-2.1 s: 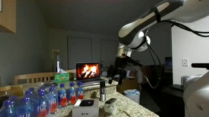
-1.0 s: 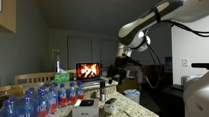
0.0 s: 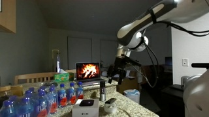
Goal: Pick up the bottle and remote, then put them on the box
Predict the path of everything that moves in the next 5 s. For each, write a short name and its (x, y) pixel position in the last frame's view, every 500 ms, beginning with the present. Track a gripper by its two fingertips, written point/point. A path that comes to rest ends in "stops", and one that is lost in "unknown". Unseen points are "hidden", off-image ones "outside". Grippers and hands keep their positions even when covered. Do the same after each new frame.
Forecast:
black spray bottle: (103, 91) (103, 91) (103, 91) (103, 91) (103, 91) (103, 91) (102, 91) (102, 91) (102, 91) (102, 90) (101, 83)
gripper: (119, 85)/(110, 84) (112, 77)/(104, 79) (111, 72)/(104, 74) (111, 72)/(104, 74) (108, 72)/(101, 73) (107, 74)/(100, 76) (107, 78)/(99, 80) (106, 82)/(98, 84) (104, 84)/(99, 86) (104, 84)/(100, 85) (103, 75)/(99, 76)

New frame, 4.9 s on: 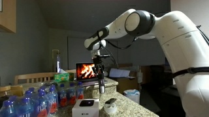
black spray bottle: (102, 83) (94, 79) (84, 86) (75, 95) (72, 92) (72, 87) (81, 86) (81, 90) (85, 90) stops
gripper: (103, 76)/(99, 77) (95, 71)/(92, 72) (85, 77)/(81, 79) (78, 85)/(72, 87) (73, 82)/(64, 82) (77, 76)/(68, 77) (85, 76)/(78, 76) (85, 80)/(77, 81) (88, 80)/(81, 81) stops

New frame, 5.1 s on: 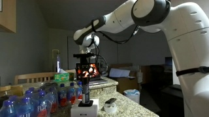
gripper: (89, 81)/(82, 82) (90, 81)/(83, 82) (90, 81)/(83, 82) (90, 81)/(83, 82) (90, 81)/(83, 82) (91, 80)/(81, 81) (92, 79)/(80, 80) (93, 71)/(82, 71) (111, 71)/(100, 71) (121, 83)/(111, 84) (114, 92)/(104, 94)

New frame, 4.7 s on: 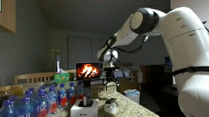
gripper: (117, 89)/(107, 91) (114, 92)/(104, 94) (113, 92)/(104, 94) (112, 102)/(101, 103) (114, 100)/(104, 100) (115, 93)/(105, 93) (119, 97)/(108, 97) (119, 100)/(108, 100) (118, 101)/(107, 101) stops

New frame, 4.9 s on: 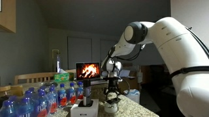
black remote: (113, 101) (113, 101) (113, 101) (114, 101) (114, 101) (114, 100) (112, 85) (106, 66) (105, 67) (99, 67) (91, 68)
gripper: (117, 101)/(107, 100) (117, 99)/(107, 99) (117, 100)/(107, 99) (119, 102)/(110, 101) (117, 103)/(113, 102) (117, 101)/(113, 101) (115, 86)/(110, 86) (109, 67)/(104, 67) (108, 68)/(103, 68) (101, 68)/(95, 68) (87, 72)/(81, 72)

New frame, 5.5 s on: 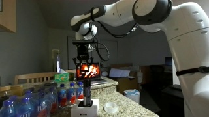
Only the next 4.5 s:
black remote: (84, 68) (85, 68) (86, 73) (87, 76) (87, 77) (87, 78) stops
gripper: (88, 72)/(82, 73) (88, 71)/(82, 72) (90, 75)/(84, 76) (90, 76)/(84, 77) (90, 77)/(84, 78) (90, 78)/(84, 79) stops

